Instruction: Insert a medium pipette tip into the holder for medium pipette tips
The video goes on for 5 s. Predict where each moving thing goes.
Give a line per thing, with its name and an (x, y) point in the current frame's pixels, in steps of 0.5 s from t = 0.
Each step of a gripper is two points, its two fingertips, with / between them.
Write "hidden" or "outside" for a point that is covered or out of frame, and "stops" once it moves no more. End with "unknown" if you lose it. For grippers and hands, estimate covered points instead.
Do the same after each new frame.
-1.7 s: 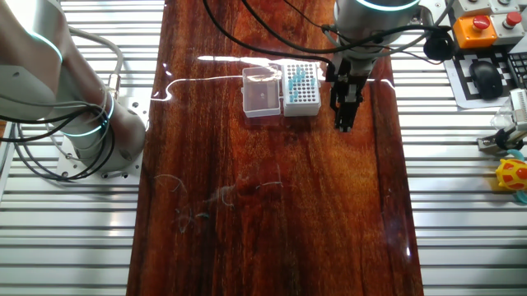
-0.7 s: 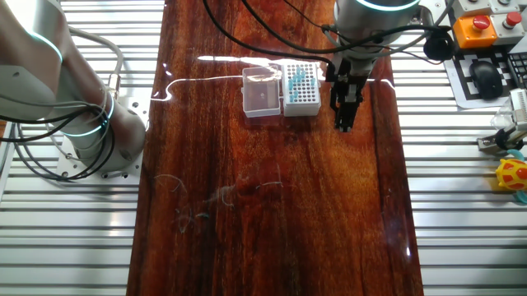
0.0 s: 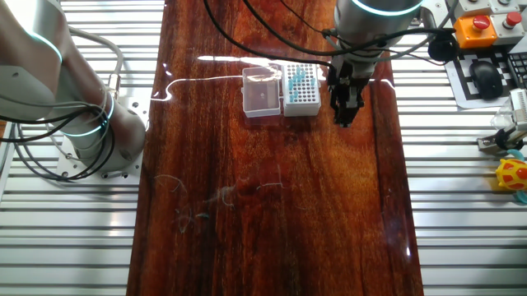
gripper: (333, 92)/(338, 122) (334, 103)/(336, 114) (335, 108)/(335, 108) (332, 108)/(332, 108) (353, 108)/(353, 108) (354, 109)/(354, 109) (352, 111)/(352, 111) (354, 106)/(354, 106) (356, 84)/(356, 84) (355, 78)/(355, 78) (355, 72)/(355, 72)

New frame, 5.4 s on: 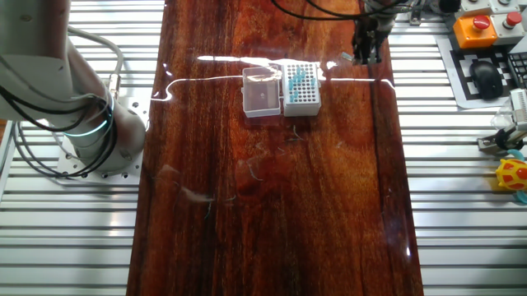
gripper: (355, 64)/(355, 64) (355, 65)/(355, 65) (356, 65)/(356, 65) (357, 56)/(357, 56) (357, 48)/(357, 48) (358, 47)/(358, 50) (356, 47)/(355, 53) (355, 48)/(355, 53) stops

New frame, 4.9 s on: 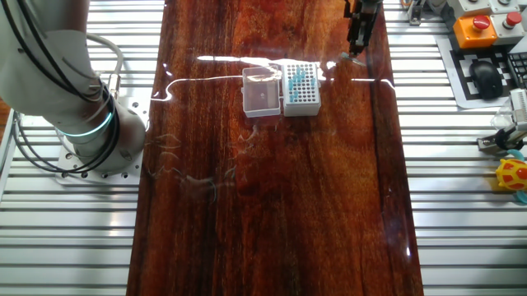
gripper: (353, 50)/(352, 56) (352, 50)/(351, 56) (348, 52)/(348, 58) (344, 56)/(345, 61) (340, 58)/(341, 64) (342, 59)/(343, 65) (342, 60)/(342, 66) (341, 62)/(341, 64) (339, 57)/(339, 59) stops

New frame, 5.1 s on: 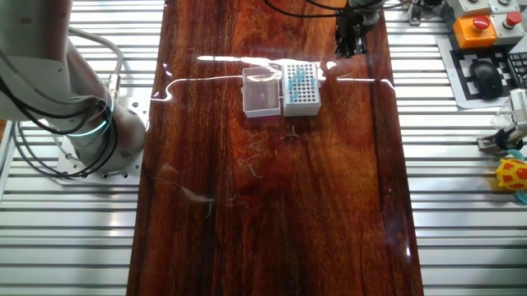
translucent blue pipette tip: (349, 56) (342, 63) (334, 73) (326, 84) (323, 86) (315, 95) (312, 99) (310, 103) (308, 100) stops
gripper: (338, 55)/(339, 57) (330, 66)/(331, 68) (323, 80)/(324, 82) (321, 82)/(323, 84) (313, 87)/(314, 90) (310, 100)/(312, 102) (309, 107)/(311, 109) (305, 106)/(308, 108) (303, 100)/(305, 102) stops

